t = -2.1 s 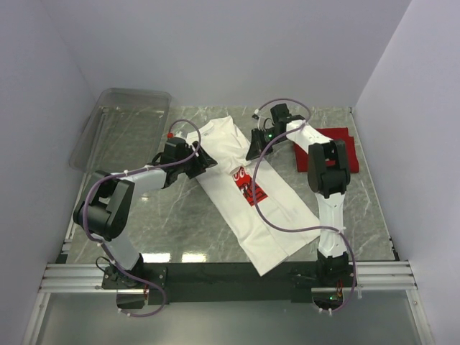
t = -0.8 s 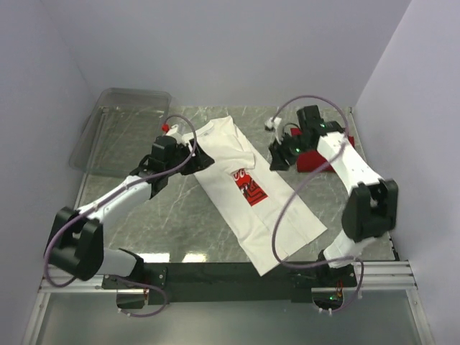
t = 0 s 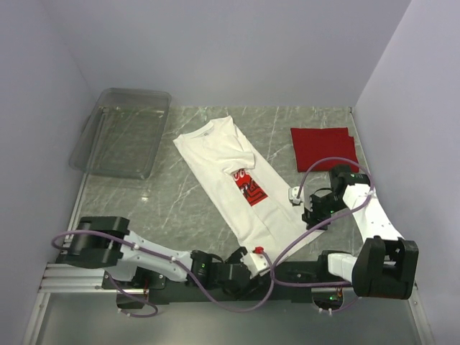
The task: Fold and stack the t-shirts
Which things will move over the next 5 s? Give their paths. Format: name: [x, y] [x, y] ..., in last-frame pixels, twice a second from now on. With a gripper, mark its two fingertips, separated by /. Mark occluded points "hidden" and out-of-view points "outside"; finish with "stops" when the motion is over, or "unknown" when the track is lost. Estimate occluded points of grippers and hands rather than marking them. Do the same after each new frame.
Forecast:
white t-shirt with red print: [247, 194] [247, 194] [247, 194] [247, 194] [247, 194] [247, 194] [245, 190] [238, 180] [235, 174] [231, 168] [229, 166]
robot's left gripper: [243, 267]/[252, 286] [257, 264]/[266, 281] [264, 267]/[266, 271] [264, 269]/[264, 269] [265, 269]/[265, 269] [265, 269]/[265, 269] [261, 266]/[261, 266] [249, 230]/[249, 230] [215, 193]/[215, 193] [205, 181]/[205, 181] [202, 173]/[202, 173]
robot's right gripper: [306, 228]/[305, 216] [306, 232]/[306, 220] [308, 232]/[308, 220] [316, 231]/[315, 218] [319, 239]/[316, 227] [317, 235]/[316, 230] [313, 225]/[312, 224] [294, 202]/[294, 201] [265, 165]/[266, 164] [253, 153]/[254, 152] [251, 149]/[252, 148]

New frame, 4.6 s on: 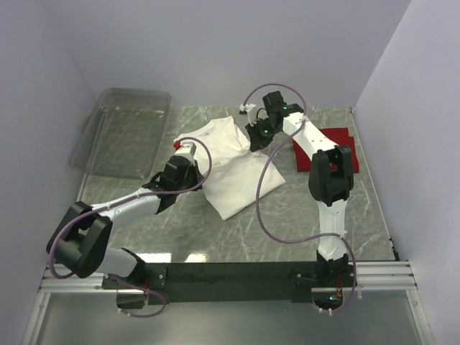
white t-shirt with red print: [230, 166] [229, 165] [229, 165] [229, 165] [229, 165] [229, 165] [229, 165] [230, 167] [238, 179] [249, 207] [247, 196]
robot's left gripper: [204, 178]/[204, 178] [203, 173]/[203, 173] [189, 159]/[202, 157] [206, 190]/[220, 193] [219, 208]/[232, 219] [222, 211]/[232, 219] [221, 211]/[229, 217] [227, 211]/[229, 212] [240, 230]/[240, 230] [248, 267]/[248, 267] [236, 231]/[236, 231]
robot's right gripper: [251, 150]/[252, 149] [251, 149]/[252, 149] [245, 140]/[254, 135] [280, 186]/[283, 171] [284, 191]/[282, 174] [283, 193]/[281, 178] [281, 192]/[279, 178] [278, 185]/[277, 182] [291, 205]/[291, 205] [306, 232]/[306, 232] [296, 195]/[296, 195]

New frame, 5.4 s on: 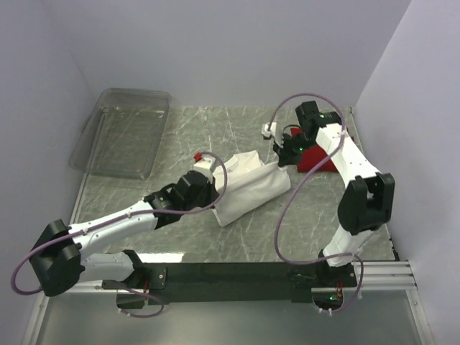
white t-shirt with red print: [248, 186] [239, 178] [235, 173] [233, 174] stops
robot's left gripper: [218, 195]/[218, 195] [200, 176]/[200, 176] [198, 165]/[198, 165] [197, 169]/[197, 169] [179, 155]/[193, 154] [213, 180]/[213, 180] [212, 194]/[213, 194] [164, 163]/[187, 159] [151, 185]/[172, 180] stops
robot's right gripper: [279, 165]/[279, 165] [259, 149]/[259, 149] [257, 142]/[257, 142] [253, 146]/[253, 146] [253, 138]/[266, 130] [263, 172]/[264, 171] [269, 180]/[270, 179] [278, 144]/[296, 131] [263, 158]/[278, 156] [254, 164]/[268, 163] [246, 168]/[257, 168]

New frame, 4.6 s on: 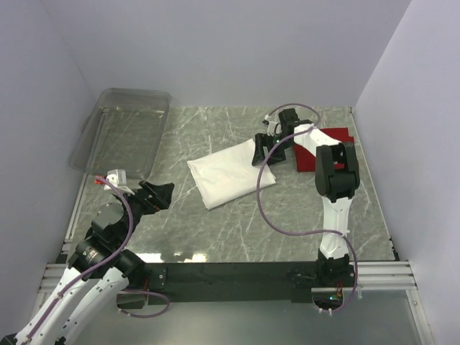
white t-shirt with red print: [231, 173] [230, 175] [231, 173] [248, 157] [270, 145] [290, 134] [304, 135] [313, 137] [317, 137] [320, 141] [321, 147]
robot's right gripper: [252, 165]/[266, 164] [248, 169]/[255, 169] [251, 165]/[252, 165] [266, 140]/[267, 140] [285, 133]/[285, 133] [304, 120]/[304, 119] [312, 118]/[313, 118] [320, 120]/[320, 120] [329, 121]/[330, 121] [338, 127]/[339, 126] [339, 130]/[353, 128]

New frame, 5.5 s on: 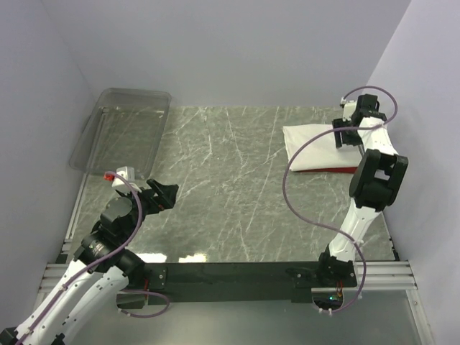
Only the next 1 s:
robot's left gripper: [156, 189]/[176, 185] [157, 181]/[180, 176] [143, 182]/[168, 177]
robot's right gripper: [336, 146]/[352, 143] [329, 153]/[347, 147] [354, 153]/[385, 162]

